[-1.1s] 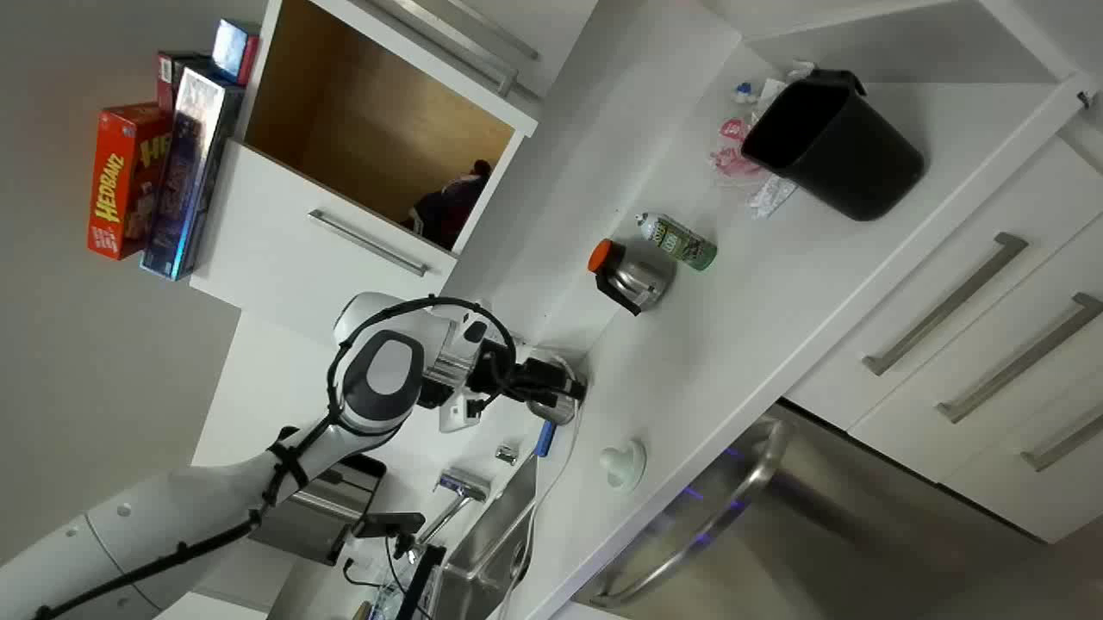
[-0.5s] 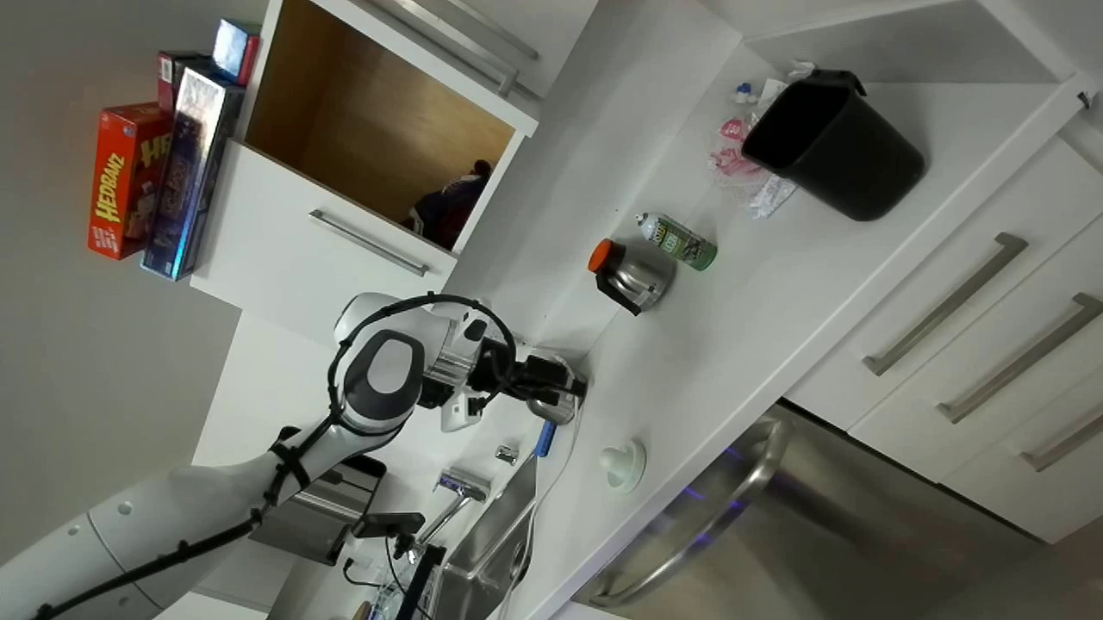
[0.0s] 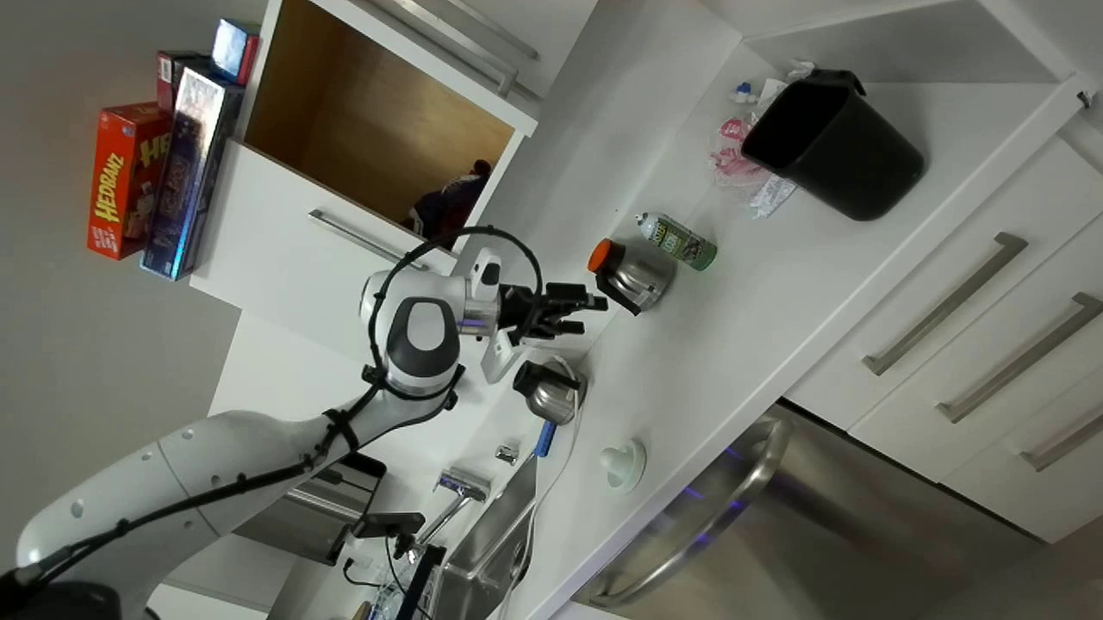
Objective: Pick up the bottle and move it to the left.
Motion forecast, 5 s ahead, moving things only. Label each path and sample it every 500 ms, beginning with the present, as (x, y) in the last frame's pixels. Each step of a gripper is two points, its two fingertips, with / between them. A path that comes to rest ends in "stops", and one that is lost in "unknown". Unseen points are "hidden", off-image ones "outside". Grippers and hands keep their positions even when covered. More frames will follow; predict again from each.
gripper: (605, 304)/(583, 327) (636, 266)/(612, 291) (632, 258)/(609, 284) (647, 228)/(625, 258) (649, 227)/(631, 259) (655, 221)/(638, 254) (660, 220)/(643, 253) (668, 222)/(651, 254) (671, 216)/(654, 248) (674, 215)/(658, 243) (673, 216)/(658, 240)

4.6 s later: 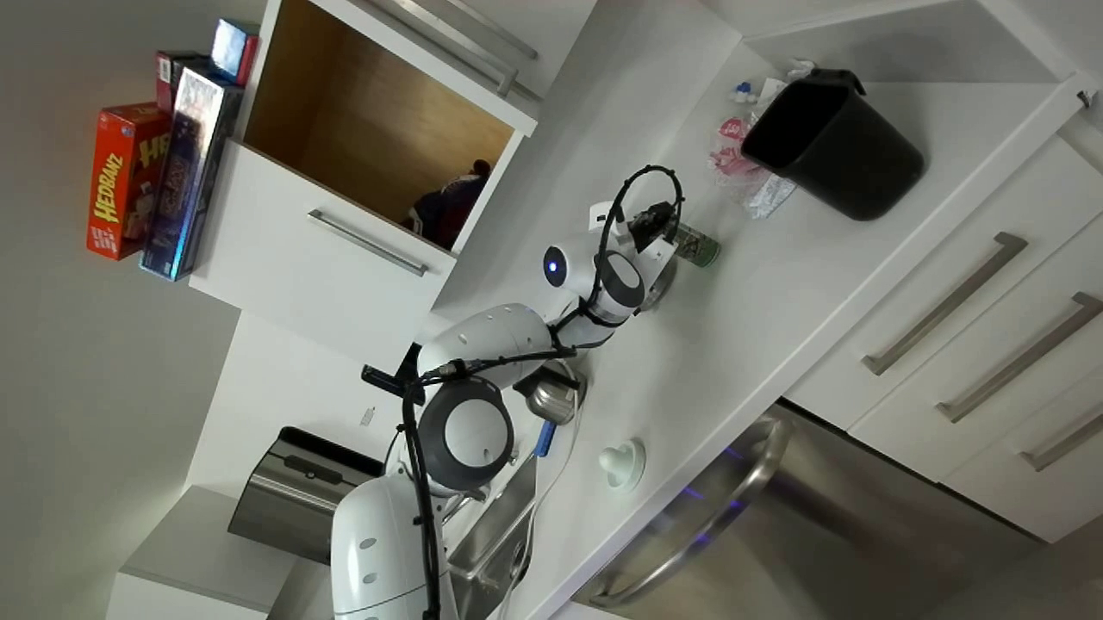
green spray bottle: (683, 239) (670, 245) (655, 250) (628, 286) (602, 321) (577, 355) (574, 351) (571, 336) (583, 337) (592, 341) (596, 343)
gripper: (673, 216)/(658, 241) (672, 217)/(658, 241) (649, 227)/(635, 250) (625, 244)/(613, 267) (591, 307)/(581, 330) (566, 335)/(559, 361) (564, 333)/(561, 360) (561, 318)/(557, 345) (576, 321)/(571, 347) (581, 327)/(575, 354) (573, 315)/(567, 347)

